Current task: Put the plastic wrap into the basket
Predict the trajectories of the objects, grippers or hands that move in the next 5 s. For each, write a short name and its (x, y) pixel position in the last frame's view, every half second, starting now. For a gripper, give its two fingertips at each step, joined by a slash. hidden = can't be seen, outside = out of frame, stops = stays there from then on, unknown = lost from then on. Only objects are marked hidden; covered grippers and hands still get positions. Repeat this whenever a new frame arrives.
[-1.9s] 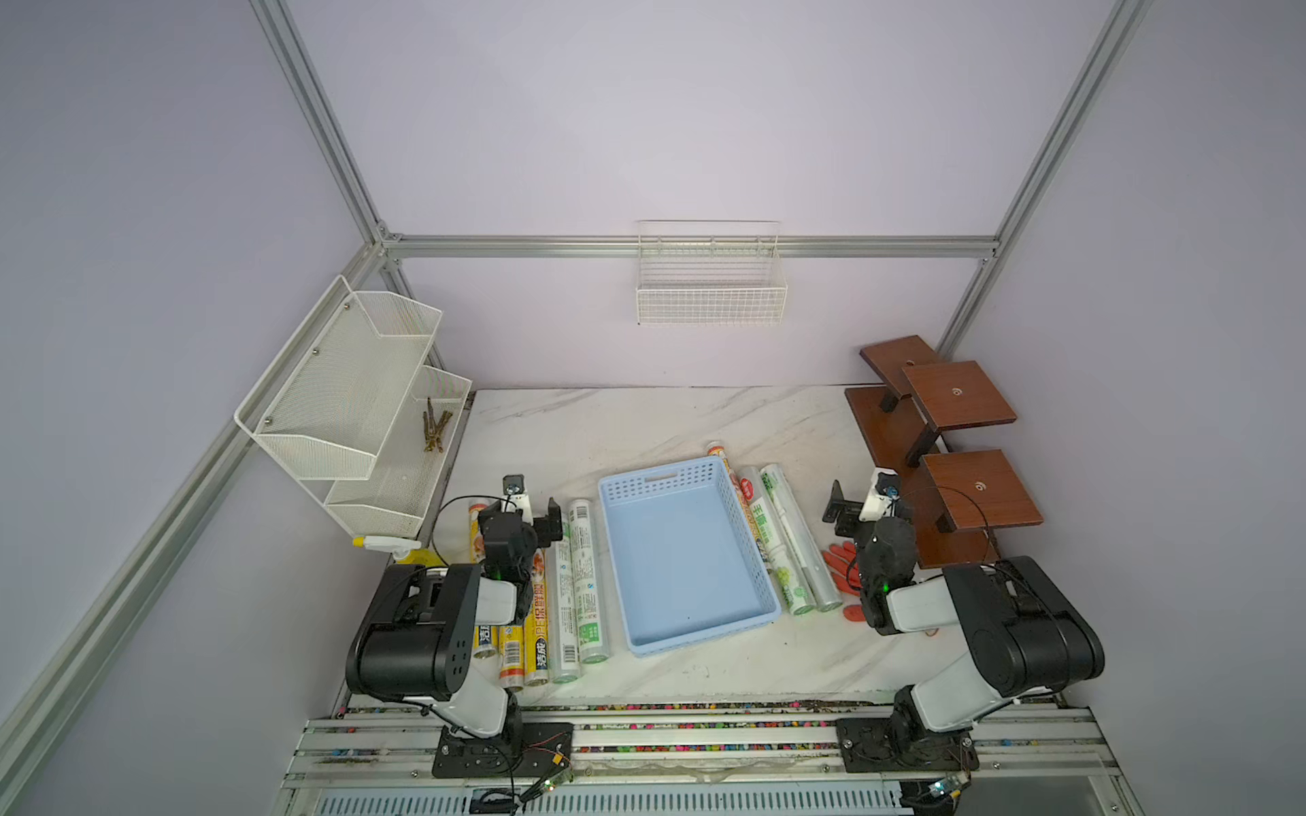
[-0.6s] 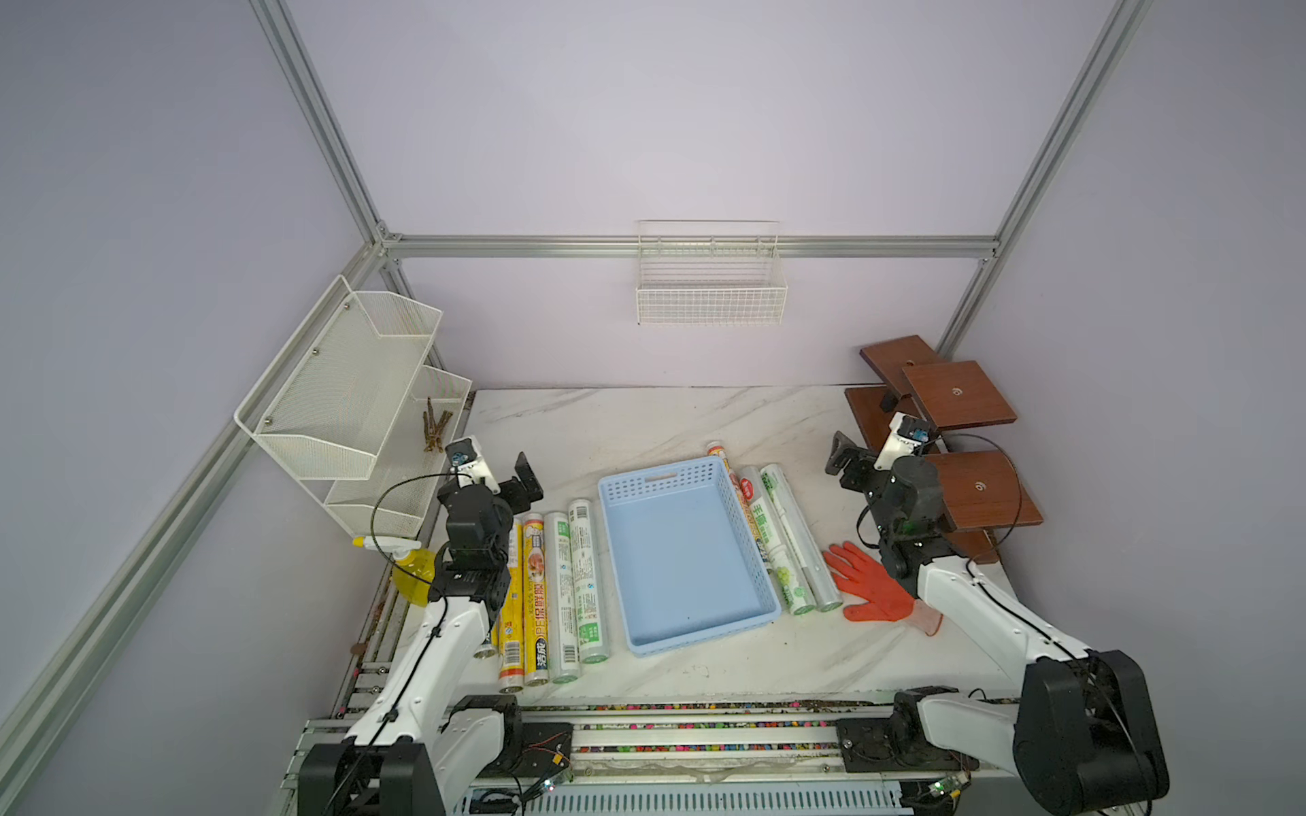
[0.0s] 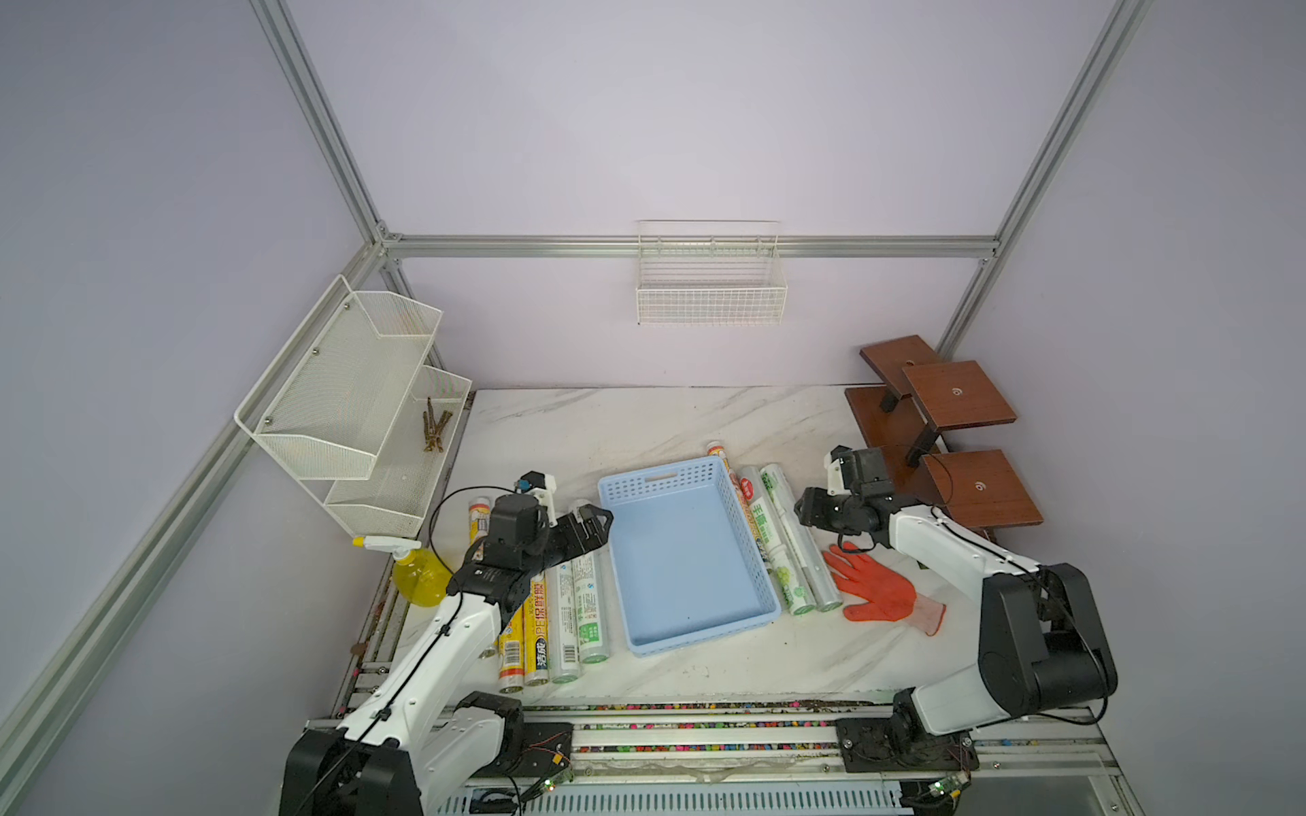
white and green plastic wrap roll: (800, 537) (800, 537) (802, 535) (804, 536) (820, 512) (774, 514) (712, 524) (659, 549) (643, 549) (641, 555) (632, 558)
robot's left gripper: (572, 532)/(610, 515) (594, 540)/(639, 528) (597, 543)/(642, 531) (597, 546)/(642, 532) (609, 554)/(653, 540) (614, 543)/(659, 530) (580, 531)/(627, 517) (565, 540)/(613, 525) (572, 540)/(618, 526) (582, 543)/(627, 529) (586, 545)/(631, 531)
robot's right gripper: (795, 508)/(820, 514) (784, 523)/(808, 525) (783, 525)/(811, 527) (785, 529)/(811, 531) (804, 503)/(831, 508) (776, 492)/(797, 500) (694, 511)/(711, 520) (640, 537)/(658, 545) (623, 536)/(641, 545) stops

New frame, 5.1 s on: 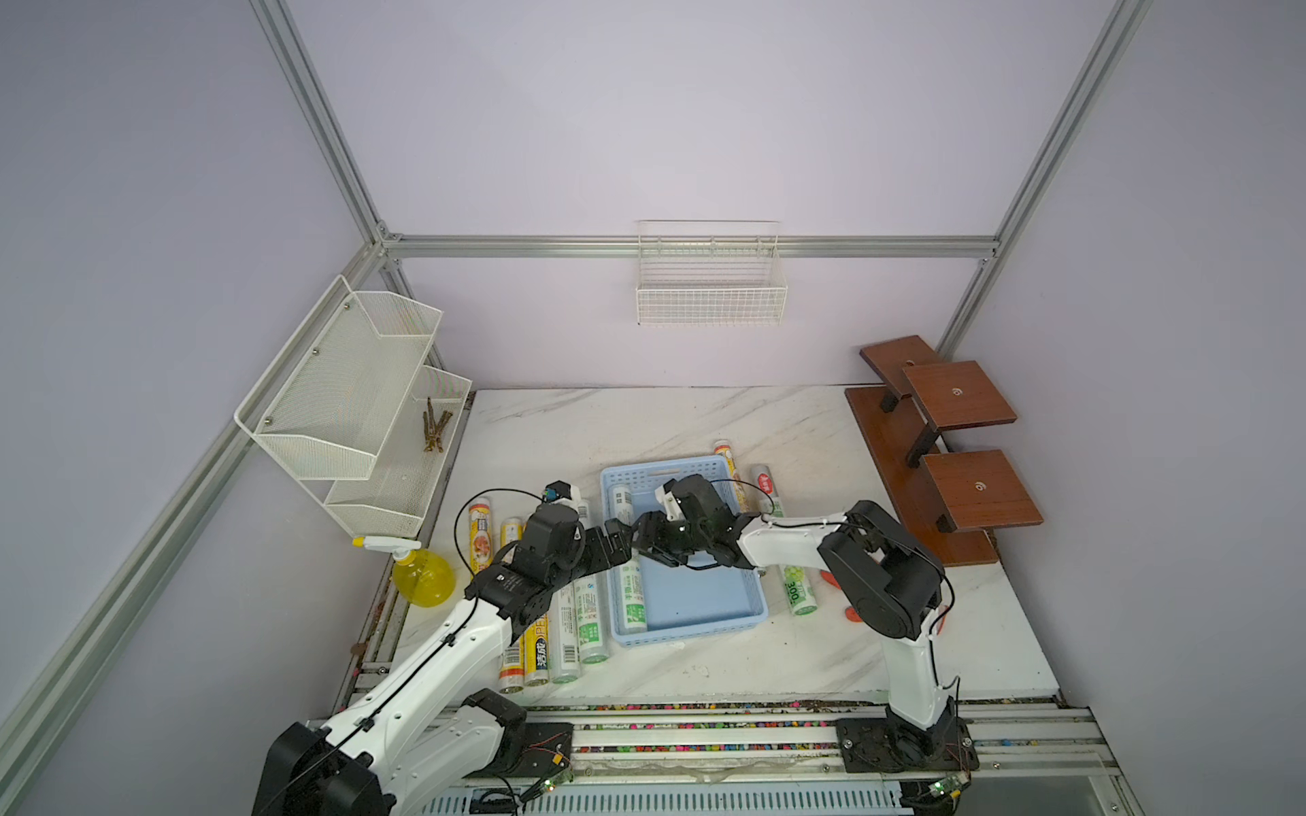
plastic wrap roll with red and green label: (782, 539) (782, 539) (782, 539) (782, 539) (785, 539) (790, 539) (802, 539) (770, 522) (700, 529) (676, 547) (667, 553)
robot's left gripper: (587, 545)/(631, 531) (595, 535)/(638, 521) (641, 520)/(687, 511) (683, 528)/(732, 526) (708, 530)/(757, 531) (718, 537)/(766, 540) (710, 531)/(758, 534) (674, 515)/(724, 517) (606, 530)/(659, 529) (582, 544)/(636, 540) (587, 547)/(641, 543)
robot's right gripper: (619, 540)/(638, 552) (651, 490)/(671, 499) (771, 485)/(797, 496) (771, 527)/(799, 532) (769, 533)/(797, 536) (771, 536)/(800, 539) (782, 540)/(808, 542) (773, 495)/(797, 501) (669, 514)/(690, 519) (653, 542)/(674, 548) (646, 551)/(667, 558)

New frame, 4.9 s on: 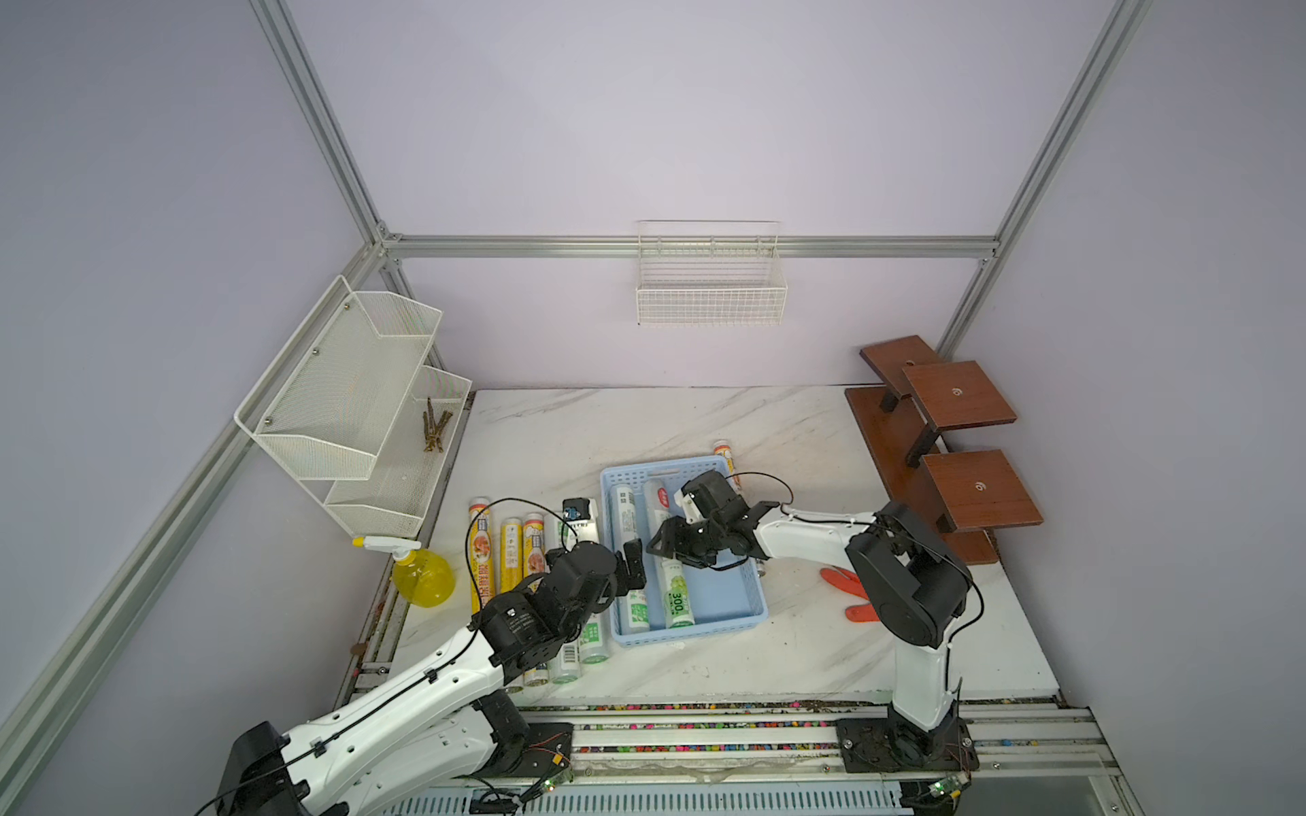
slim yellow plastic wrap roll: (743, 508) (743, 508) (743, 508) (743, 508) (744, 507) (752, 502) (768, 497) (772, 497) (784, 508) (784, 481) (765, 480)
robot's left gripper: (586, 546)/(640, 542) (591, 549)/(645, 546) (601, 548)/(653, 547) (654, 522)/(706, 524) (689, 527)/(738, 529) (691, 530)/(740, 530) (694, 528)/(743, 528) (692, 528)/(741, 528) (674, 534)/(724, 534) (669, 525)/(720, 524) (660, 525)/(712, 525)
robot's right gripper: (647, 550)/(667, 557) (641, 544)/(663, 553) (653, 517)/(676, 526) (761, 479)/(786, 490) (740, 511)/(762, 519) (737, 503)/(762, 508) (752, 498)/(781, 497) (757, 498)/(780, 496) (771, 506)/(792, 505) (769, 476)/(790, 478) (752, 468)/(770, 473)

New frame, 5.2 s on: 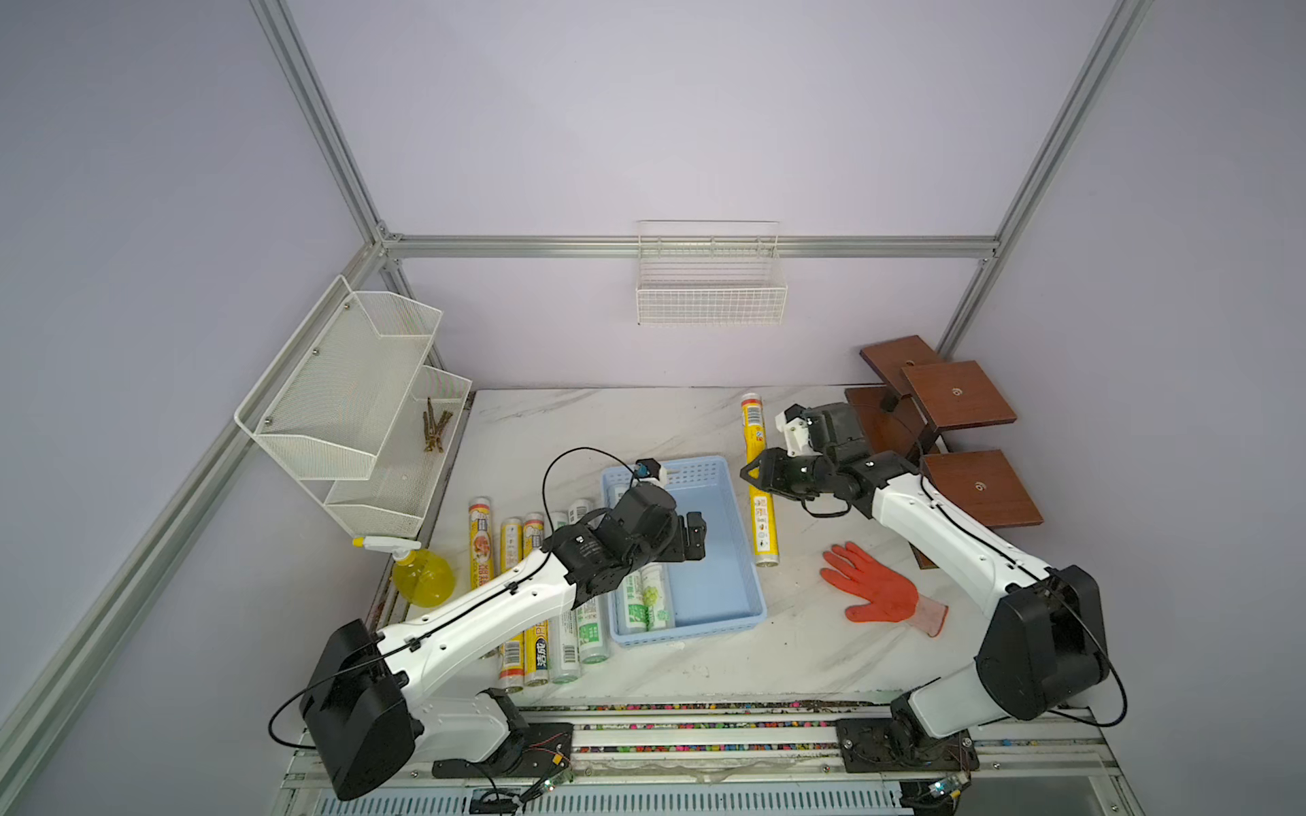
slim yellow plastic wrap roll: (759, 479) (720, 498) (698, 535) (686, 548) (675, 552) stops
robot's left gripper: (653, 527)/(705, 526) (616, 531)/(668, 524) (611, 534)/(662, 526) (607, 533)/(659, 524) (608, 536)/(660, 526) (607, 536)/(659, 527) (601, 543)/(653, 534) (585, 551)/(637, 541) (562, 573)/(597, 562) (566, 583)/(593, 574) (574, 580)/(603, 573)
robot's right gripper: (741, 474)/(758, 479) (702, 492)/(717, 498) (677, 533)/(693, 539) (670, 546)/(685, 553) (665, 547)/(682, 555) (664, 546)/(683, 555) (666, 541)/(685, 551) (668, 534)/(688, 543) (679, 522)/(701, 529) stops

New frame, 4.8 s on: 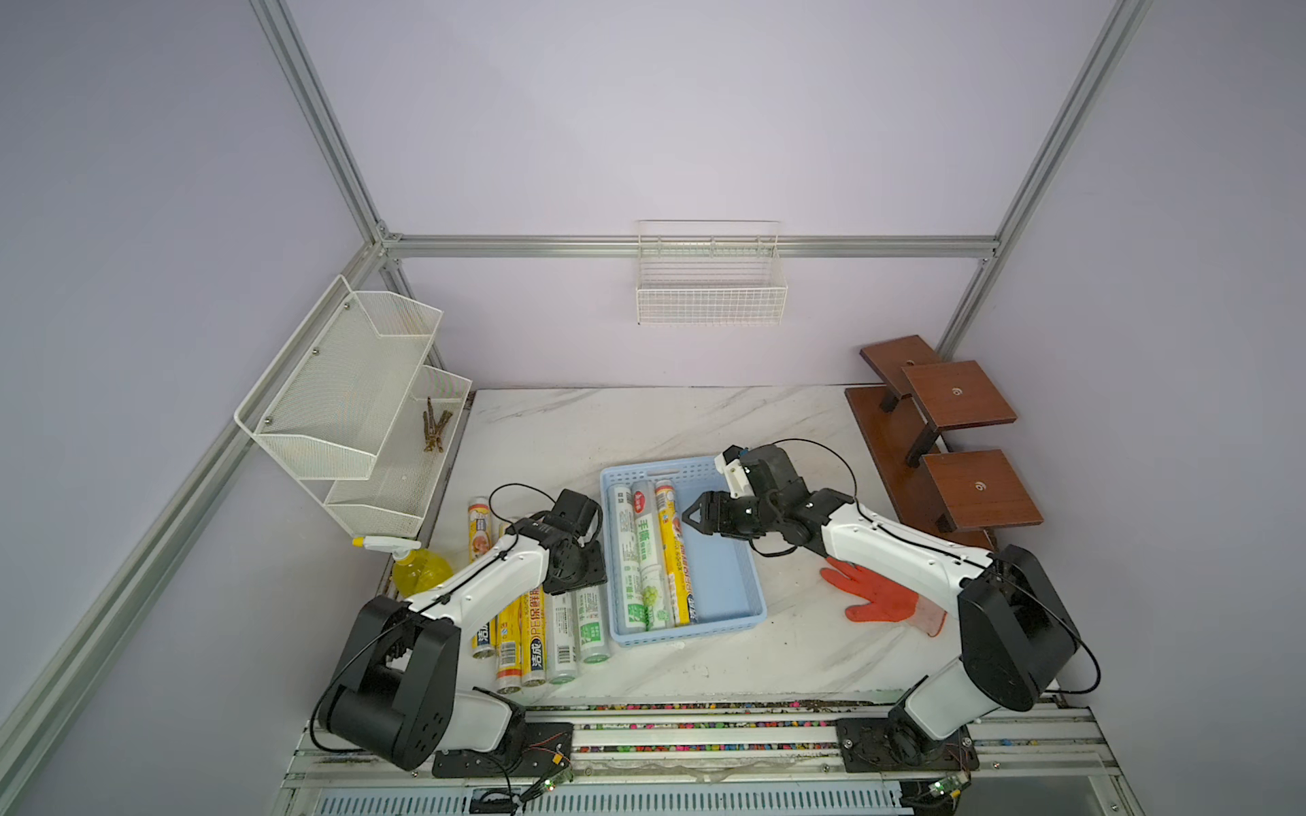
white and green plastic wrap roll: (586, 581) (588, 579) (586, 576) (582, 567) (631, 524) (690, 525) (708, 529) (721, 531) (722, 533) (723, 543) (726, 544)
robot's left gripper: (574, 580)/(600, 573) (575, 582)/(604, 576) (577, 579)/(601, 575) (570, 570)/(596, 565) (621, 520)/(645, 514) (688, 523)/(711, 517) (700, 531)/(723, 524) (714, 532)/(736, 525) (718, 537)/(739, 529) (718, 550)/(741, 542) (718, 551)/(743, 542)
robot's right gripper: (682, 518)/(707, 523) (684, 521)/(709, 524) (685, 520)/(713, 524) (687, 521)/(716, 525) (714, 504)/(745, 511) (746, 511)/(778, 523) (738, 524)/(768, 536) (742, 525)/(774, 536) stops

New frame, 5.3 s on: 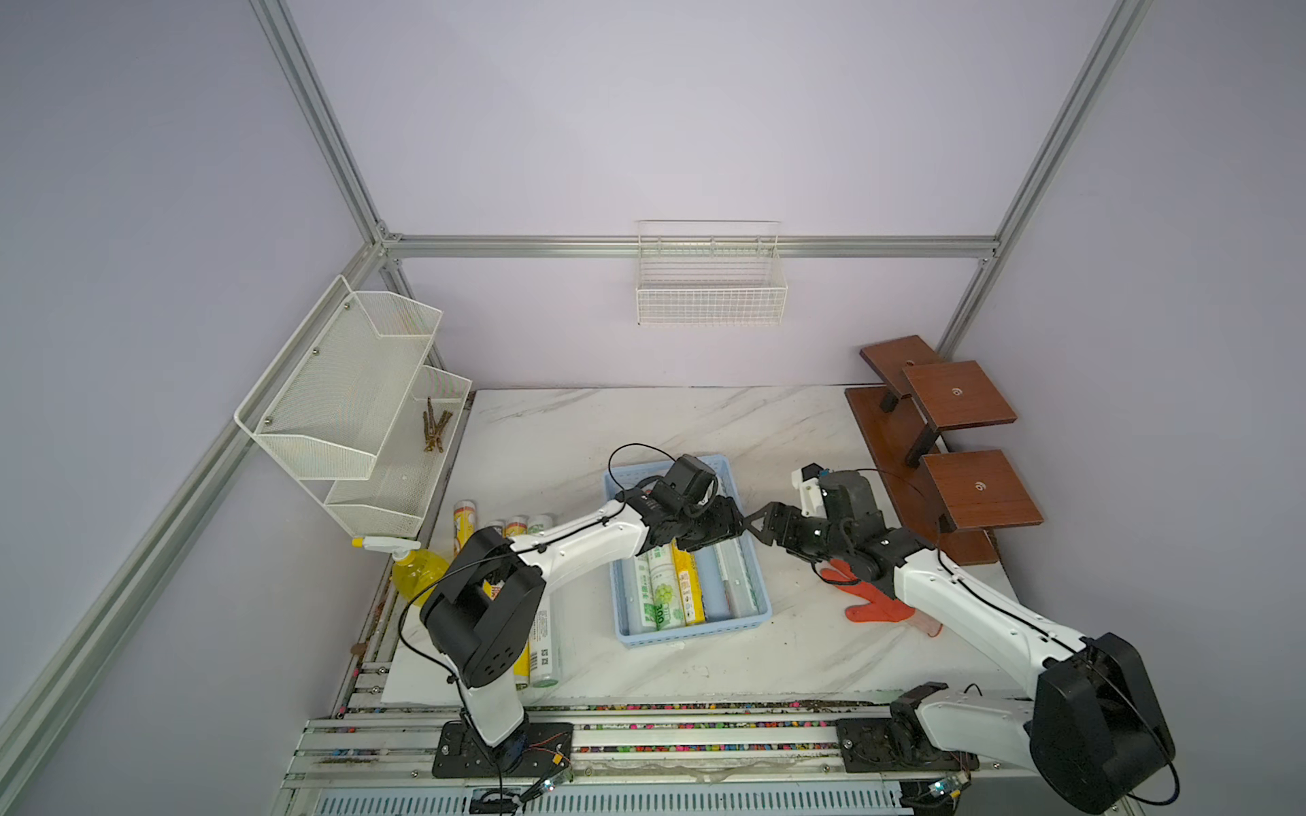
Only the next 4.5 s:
white plastic wrap roll with barcode: (541, 600) (541, 600) (541, 600) (549, 598) (564, 585) (582, 565) (601, 545) (653, 537) (695, 540) (703, 546)
robot's left gripper: (718, 534)/(746, 524) (617, 525)/(650, 517) (520, 599)/(561, 581) (531, 603)/(564, 587) (548, 597)/(580, 585) (552, 594)/(577, 586) (560, 549)/(585, 540) (661, 521)/(684, 513) (694, 530)/(716, 522) (698, 541)/(719, 534)
robot's right gripper: (745, 522)/(774, 535) (695, 512)/(718, 517) (619, 562)/(650, 550) (616, 562)/(648, 553) (626, 552)/(660, 545) (649, 535)/(683, 531) (679, 519)/(715, 518) (728, 508)/(764, 517) (729, 525)/(762, 535) (720, 535)/(752, 543)

